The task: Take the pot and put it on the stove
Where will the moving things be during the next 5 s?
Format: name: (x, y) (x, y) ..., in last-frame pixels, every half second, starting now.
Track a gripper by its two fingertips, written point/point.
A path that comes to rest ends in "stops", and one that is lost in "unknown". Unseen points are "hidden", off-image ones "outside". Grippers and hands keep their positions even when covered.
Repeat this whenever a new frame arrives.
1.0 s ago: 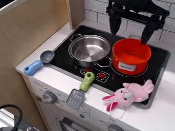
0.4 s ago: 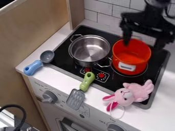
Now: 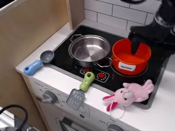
orange pot with gray handles: (131, 56) (131, 56) (132, 56) (132, 56) (125, 44) (118, 32) (104, 30) (88, 31) (86, 35) (88, 41) (89, 43)
black robot gripper: (133, 54)/(162, 63) (138, 63)/(163, 72) (141, 65)/(162, 74) (143, 65)/(152, 69) (138, 52)/(145, 56) (133, 40)/(138, 44) (117, 38)/(121, 41) (98, 38)/(102, 41) (96, 42)/(100, 45) (98, 46)/(102, 49) (97, 45)/(108, 50)

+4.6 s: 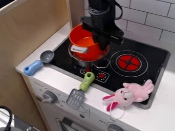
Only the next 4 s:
orange pot with gray handles: (88, 42) (89, 44) (91, 46) stops
black robot gripper: (98, 47)/(103, 50) (97, 44)/(109, 50) (96, 42)/(116, 50) (99, 36)/(123, 45) (105, 32)/(131, 42) (111, 34)/(140, 45) (102, 35)/(130, 47) (84, 31)/(107, 43) (68, 30)/(89, 42)

